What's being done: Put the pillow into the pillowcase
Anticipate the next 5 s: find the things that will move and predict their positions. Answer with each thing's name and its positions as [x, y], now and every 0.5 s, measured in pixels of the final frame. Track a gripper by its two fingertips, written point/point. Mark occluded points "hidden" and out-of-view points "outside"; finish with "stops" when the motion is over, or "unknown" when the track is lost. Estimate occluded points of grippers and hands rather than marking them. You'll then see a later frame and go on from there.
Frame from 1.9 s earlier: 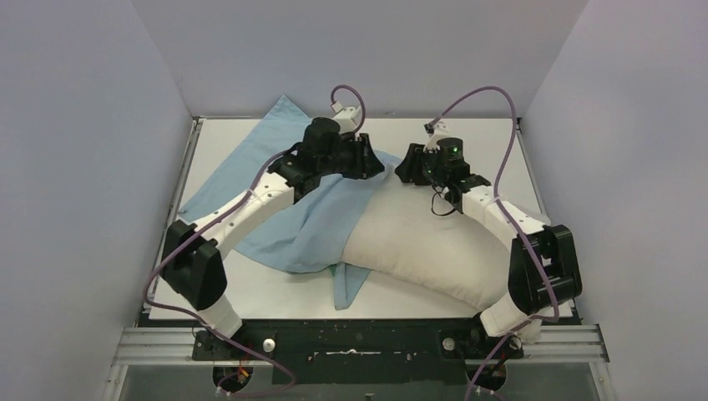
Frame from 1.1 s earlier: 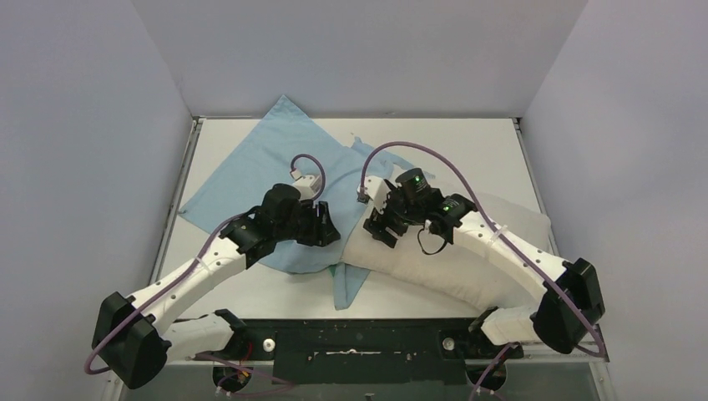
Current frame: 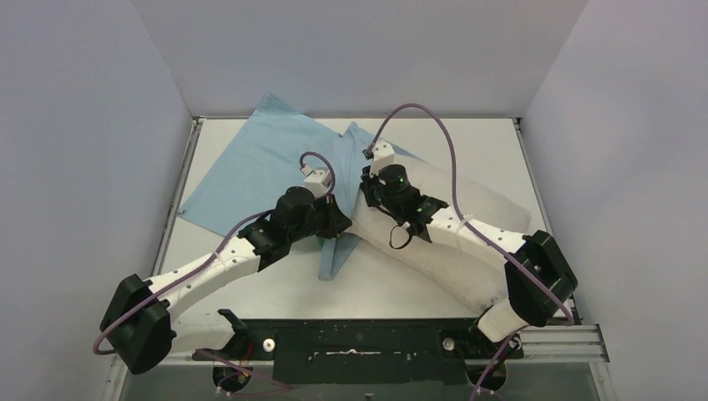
robot's left gripper: [350, 221]/[350, 221] [315, 239]/[329, 240] [311, 251]/[327, 252] [347, 234]/[347, 234] [368, 265]/[368, 265] [371, 275]/[376, 278] [348, 216]/[360, 219] [347, 151]/[365, 157] [363, 163]/[363, 163] [362, 151]/[362, 151] [390, 152]/[390, 152]
robot's right gripper: [365, 184]/[365, 184] [364, 177]/[364, 177] [363, 175]/[364, 175] [366, 165]/[367, 165] [364, 157]/[364, 157] [359, 171]/[367, 169] [393, 152]/[417, 145] [392, 168]/[396, 166] [390, 169]/[390, 169] [383, 172]/[383, 172] [383, 165]/[384, 165]

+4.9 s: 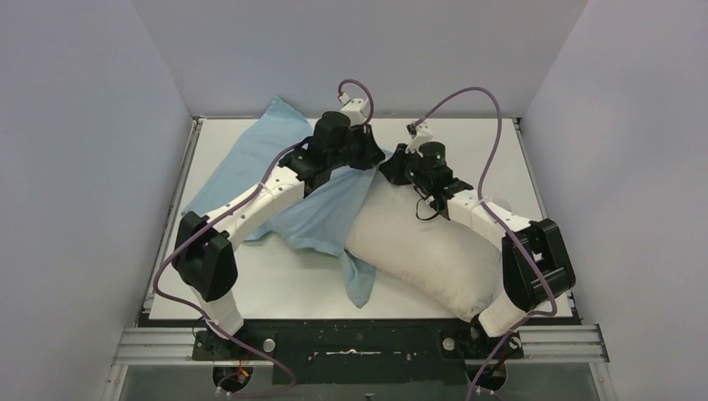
white pillow: [427, 230] [426, 229] [426, 228] [425, 228] [418, 224] [406, 221] [394, 219] [382, 216] [380, 219] [401, 188] [411, 176]
blue and green pillowcase: [291, 189] [294, 188] [296, 186] [296, 185] [294, 181] [289, 179] [283, 178] [277, 177] [279, 177] [308, 152] [322, 139]
robot's left gripper: [384, 155]/[384, 155] [377, 174]/[383, 176] [320, 184]/[339, 186] [300, 219]/[319, 218] [308, 238]/[323, 235] [305, 236]/[323, 233] [333, 229]/[333, 229] [344, 215]/[344, 215] [334, 151]/[334, 151] [325, 149]/[343, 154] [317, 177]/[334, 186]
robot's right gripper: [382, 167]/[382, 167] [385, 158]/[396, 158] [375, 190]/[399, 172] [367, 252]/[379, 220] [368, 217]/[368, 217] [357, 188]/[358, 187] [354, 179]/[354, 179] [348, 174]/[349, 174] [347, 149]/[348, 149] [407, 133]/[429, 142] [444, 147]/[474, 160]

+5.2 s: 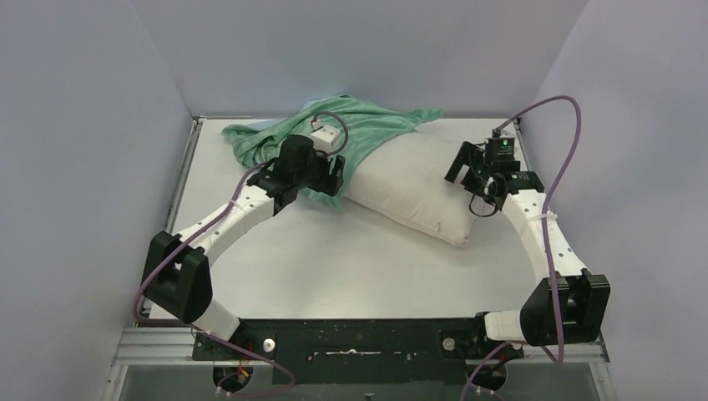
white pillow: [407, 179] [410, 185] [405, 187] [397, 190] [378, 198] [374, 197] [374, 198] stops
blue and green pillowcase: [322, 141] [321, 141] [316, 151] [309, 163] [289, 183] [290, 184] [290, 185] [292, 185] [297, 184] stops
robot's left gripper: [323, 171]/[341, 180] [347, 180]/[347, 181] [393, 188]/[393, 188] [387, 217]/[387, 217] [373, 226]/[380, 232] [360, 160]/[375, 168] [371, 150]/[385, 158] [378, 155]/[378, 155] [423, 158]/[423, 158] [402, 182]/[414, 188] [364, 219]/[376, 226]
robot's right gripper: [448, 176]/[477, 190] [439, 188]/[463, 200] [425, 187]/[447, 198] [400, 200]/[424, 207] [406, 204]/[433, 210] [436, 185]/[461, 197] [426, 190]/[447, 201] [421, 196]/[441, 206] [409, 199]/[427, 207] [417, 200]/[440, 210] [412, 220]/[427, 226]

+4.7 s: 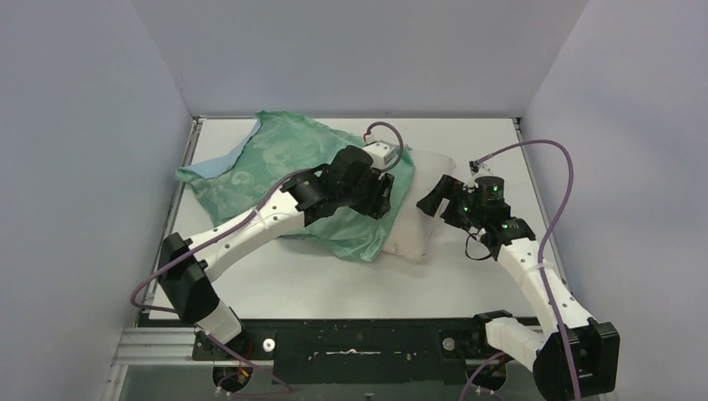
white pillow: [371, 200] [368, 203] [367, 202] [367, 203] [367, 203] [367, 203] [367, 201] [361, 193] [361, 193] [359, 188] [379, 129]
blue and green pillowcase: [300, 184] [300, 184] [302, 184] [302, 185] [302, 185] [302, 185] [310, 180] [303, 174] [303, 174] [303, 172] [314, 192]
robot's left gripper: [375, 200]/[387, 207] [375, 220]/[375, 220] [404, 217]/[404, 217] [383, 205]/[397, 215] [393, 147]/[412, 156] [401, 150]/[401, 150] [430, 152]/[430, 152] [422, 176]/[436, 188] [397, 181]/[417, 201] [397, 187]/[397, 188] [374, 92]/[375, 93]
robot's right gripper: [419, 205]/[441, 214] [405, 222]/[416, 227] [403, 216]/[412, 221] [420, 209]/[436, 216] [427, 198]/[438, 205] [420, 198]/[430, 204] [409, 202]/[417, 206] [424, 196]/[442, 206] [449, 203]/[470, 218] [451, 203]/[472, 218] [454, 177]/[471, 193]

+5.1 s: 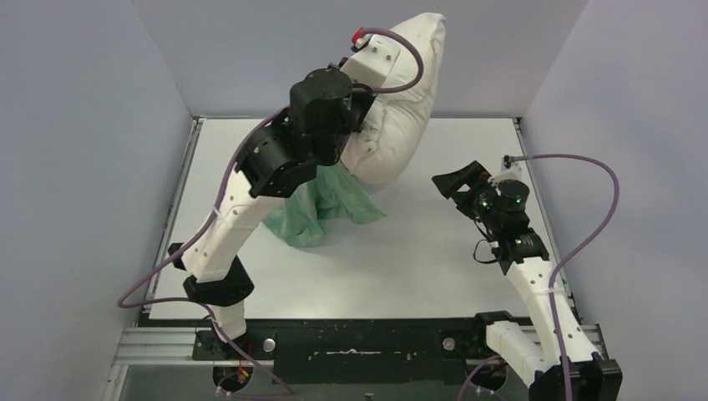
white pillow: [385, 113] [382, 127] [383, 136] [355, 130] [336, 125] [340, 137] [347, 158] [354, 179] [359, 178] stops
blue and green pillowcase: [316, 197] [308, 207] [306, 208] [288, 205] [299, 203] [338, 199] [383, 195] [428, 192] [438, 187] [439, 186] [434, 188]
robot's left gripper: [353, 84]/[355, 85] [350, 96]/[352, 97] [355, 104]/[356, 105] [326, 110]/[327, 111] [292, 106]/[294, 107] [296, 108]/[298, 109] [306, 166]/[308, 166] [306, 196]/[307, 196] [315, 193]/[316, 192] stops
robot's right gripper: [436, 179]/[451, 192] [368, 202]/[380, 209] [349, 193]/[360, 200] [364, 177]/[364, 177] [380, 168]/[380, 168] [391, 109]/[391, 109] [332, 123]/[332, 123] [311, 146]/[311, 145] [360, 190]/[375, 182] [381, 189]/[392, 184] [369, 183]/[369, 183]

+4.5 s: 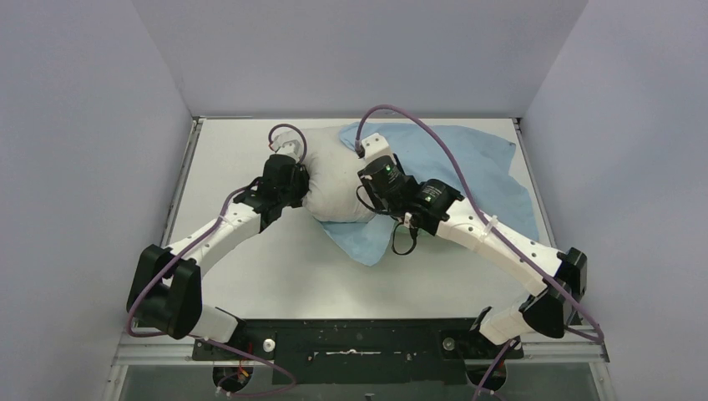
white pillow: [360, 177] [361, 178] [362, 179] [380, 190] [386, 195] [386, 195] [383, 209] [387, 234] [398, 233] [394, 225] [391, 226]
blue and green pillowcase: [439, 186] [433, 188] [427, 189] [448, 189] [450, 190] [450, 191] [441, 188] [403, 182] [364, 177] [357, 170] [358, 171]
robot's left gripper: [316, 193]/[317, 193] [315, 192]/[316, 192] [313, 194]/[314, 194] [301, 208]/[317, 205] [292, 199]/[310, 196] [293, 160]/[311, 156] [314, 200]/[324, 198] [354, 244]/[363, 246] [379, 264]/[388, 267] [350, 224]/[361, 227] [317, 213]/[327, 216]
robot's right gripper: [381, 190]/[391, 184] [366, 184]/[366, 184] [330, 211]/[330, 211] [362, 210]/[382, 202] [415, 191]/[449, 193] [453, 172]/[484, 183] [408, 190]/[436, 191] [386, 186]/[414, 180] [352, 191]/[377, 180] [409, 184]/[440, 190] [403, 233]/[415, 235]

